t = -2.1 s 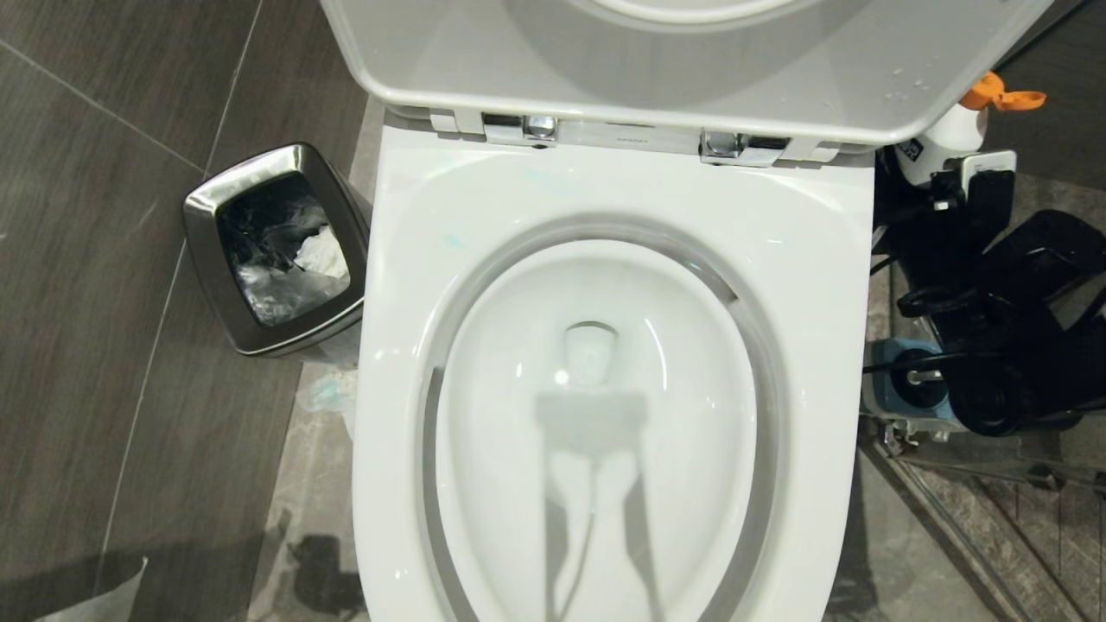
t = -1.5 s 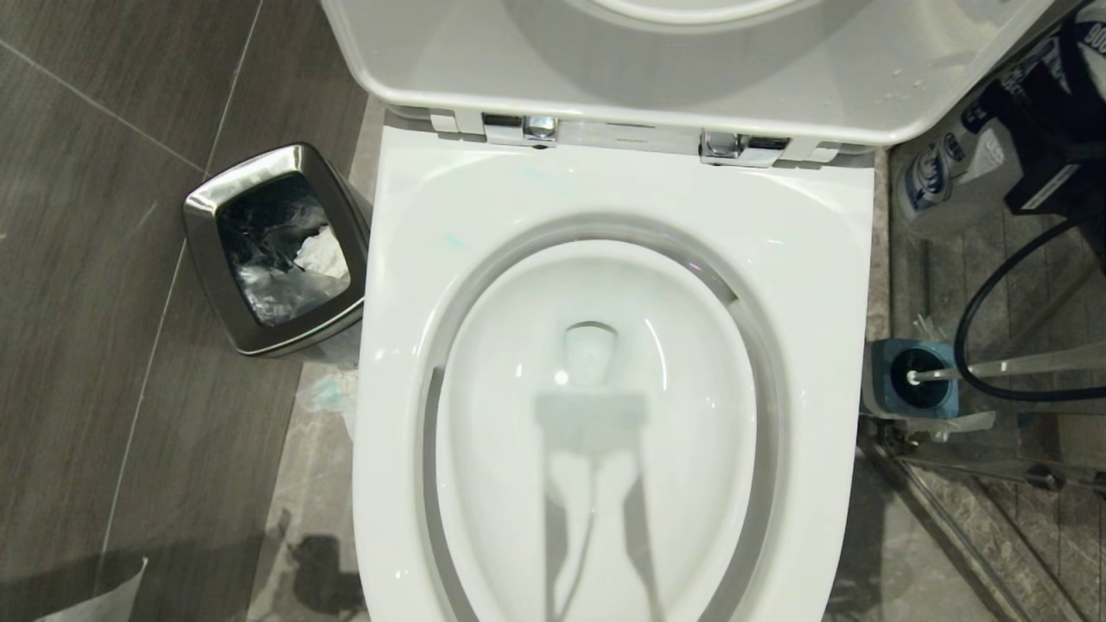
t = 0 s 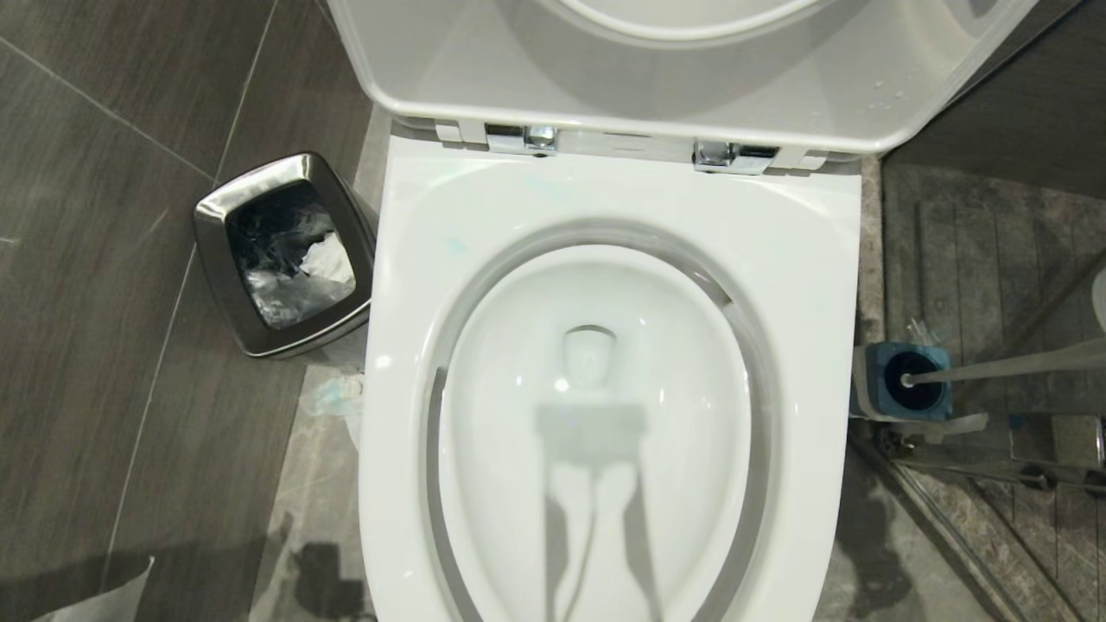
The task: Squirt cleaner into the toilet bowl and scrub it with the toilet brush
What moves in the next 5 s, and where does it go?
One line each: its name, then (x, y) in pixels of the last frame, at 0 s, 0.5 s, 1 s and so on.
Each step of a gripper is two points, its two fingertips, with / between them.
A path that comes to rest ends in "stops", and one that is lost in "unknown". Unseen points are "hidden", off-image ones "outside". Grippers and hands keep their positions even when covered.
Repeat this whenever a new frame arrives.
white cleaner bottle with orange cap: (1103, 301) hidden hidden hidden hidden (1100, 291) (1082, 242) (1023, 185) (934, 162) (870, 162) (846, 169)
robot's right gripper: outside outside outside outside outside outside outside (1036, 154)/outside (895, 165)/(960, 141) (833, 174)/(894, 148) (809, 189)/(864, 147)

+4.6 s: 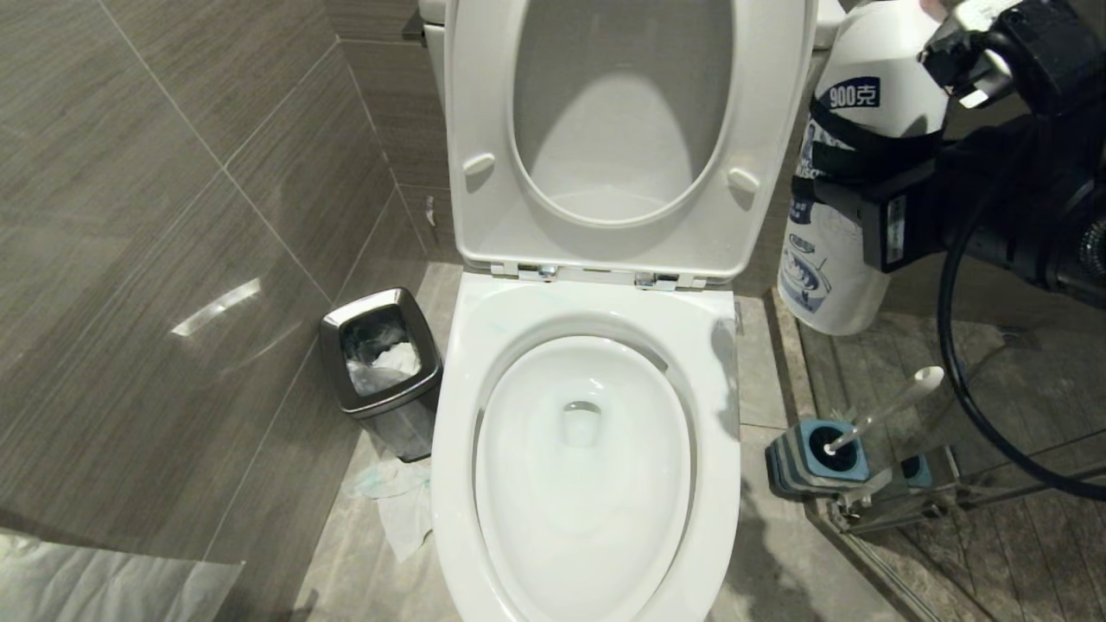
white cleaner bottle with orange cap: (859, 164) (843, 171) (842, 173) (842, 174) (843, 170) (850, 170) (854, 169) (848, 162) (810, 161) (758, 173) (789, 180)
robot's right gripper: (824, 176)/(884, 148) (809, 192)/(861, 147) (809, 204)/(848, 147) (821, 194)/(849, 132) (823, 186)/(841, 120) (822, 198)/(824, 132) (831, 198)/(824, 137) (823, 187)/(820, 125) (794, 185)/(794, 124) (731, 196)/(730, 136) (753, 208)/(754, 144)

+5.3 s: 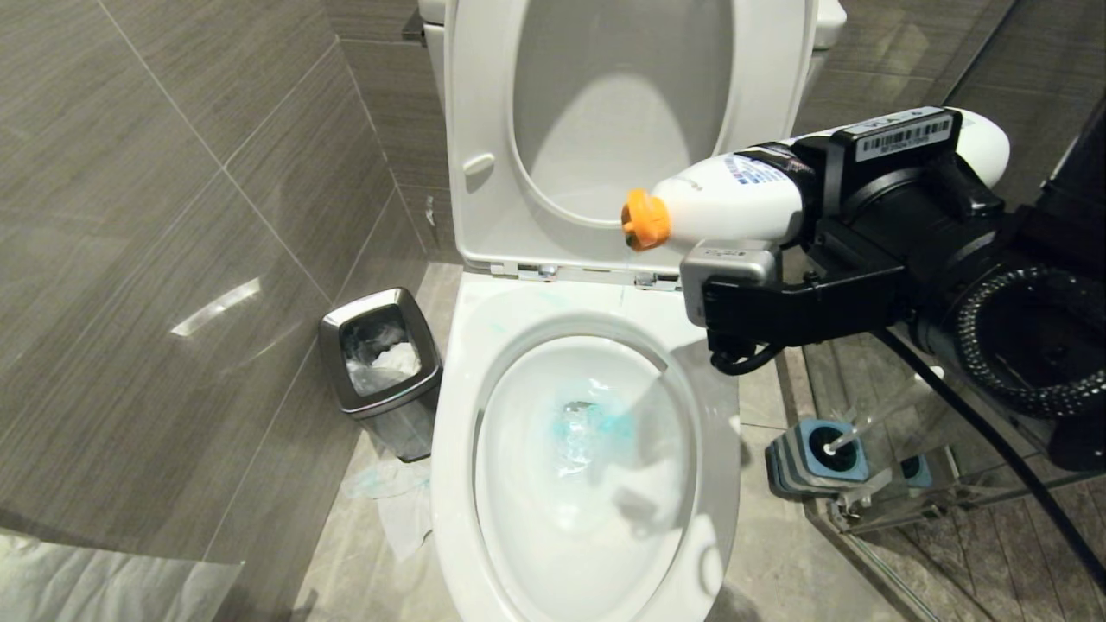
white cleaner bottle with orange cap: (828, 181) (844, 171) (786, 175) (785, 182) (826, 182) (866, 183) (906, 202) (924, 244) (904, 259) (871, 254) (829, 274)
robot's right gripper: (800, 210)/(804, 143) (816, 199)/(825, 130) (765, 191)/(792, 126) (753, 204)/(801, 149) (781, 202)/(848, 160) (811, 204)/(886, 179) (880, 217)/(952, 205) (888, 252)/(946, 245) (908, 266)/(953, 260) (848, 256)/(888, 250) (797, 282)/(834, 277)

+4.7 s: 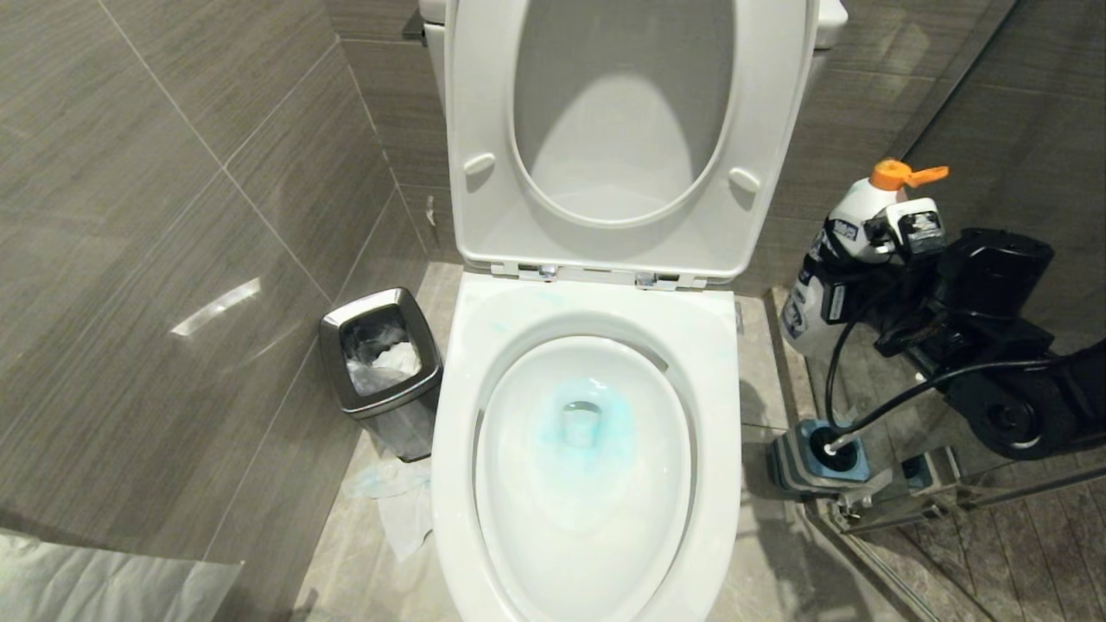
white cleaner bottle with orange cap: (847, 264) (820, 279) (795, 293) (782, 297) (773, 301) (786, 300) (786, 295) hidden hidden hidden hidden
robot's right gripper: (824, 263)/(863, 258) (795, 282)/(832, 277) (774, 290)/(809, 286) (748, 289)/(779, 288) (748, 286)/(778, 284) (758, 277)/(787, 277) (754, 263)/(782, 263) (733, 263)/(761, 263) (723, 257)/(751, 257) (727, 250)/(755, 250) (731, 246)/(758, 246)

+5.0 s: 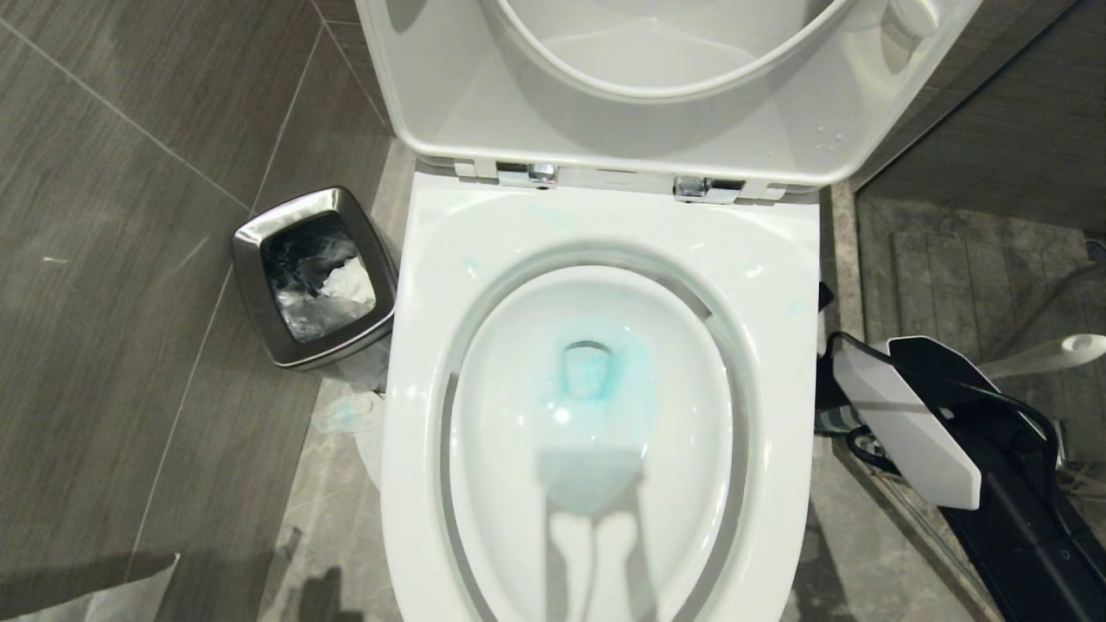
robot's right gripper: (731, 246)/(758, 246) (727, 245)/(763, 245) (719, 245)/(772, 245) (728, 266)/(790, 264) (769, 258)/(839, 258) (866, 246)/(878, 246) (993, 237)/(995, 237) outside outside stops

